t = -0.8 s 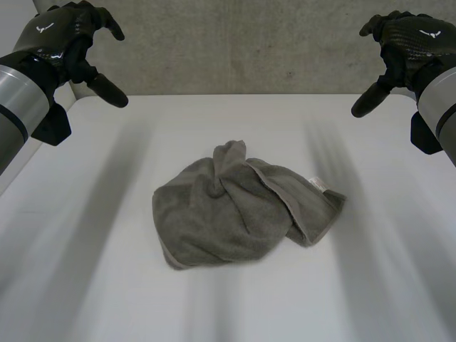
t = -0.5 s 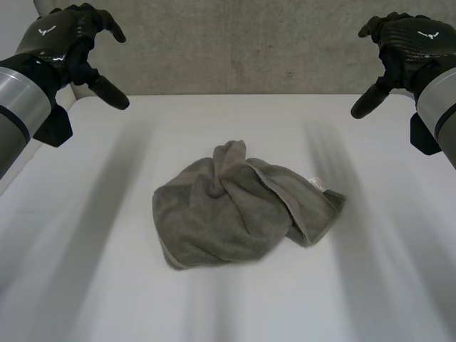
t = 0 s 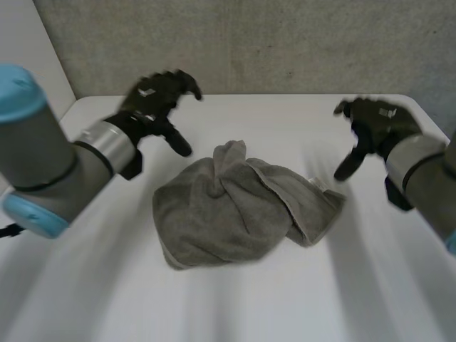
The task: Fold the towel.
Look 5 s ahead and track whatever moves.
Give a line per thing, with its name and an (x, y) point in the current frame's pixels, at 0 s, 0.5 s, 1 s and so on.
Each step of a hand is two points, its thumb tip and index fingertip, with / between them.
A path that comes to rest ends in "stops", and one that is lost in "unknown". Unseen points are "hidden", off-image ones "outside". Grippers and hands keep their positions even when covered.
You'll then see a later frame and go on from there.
gray towel: (239, 208) (238, 209) (237, 209) (225, 141) (212, 123) (211, 169) (213, 183) (214, 184) stops
left robot hand: (187, 152)/(199, 98) (216, 165)/(229, 131) (244, 177)/(259, 165) (227, 142)/(236, 133) (145, 144)/(156, 134) (148, 175)/(161, 142) (151, 198)/(171, 151) (145, 200)/(167, 159) (116, 210)/(135, 179) (110, 199)/(131, 163) (128, 189)/(150, 146)
right robot hand: (338, 177)/(336, 113) (318, 200)/(314, 160) (297, 223)/(292, 208) (305, 198)/(294, 181) (264, 158)/(250, 145) (271, 193)/(258, 181) (278, 217)/(265, 206) (277, 221)/(265, 210) (275, 224)/(264, 213) (275, 225)/(264, 214) (275, 228)/(264, 217)

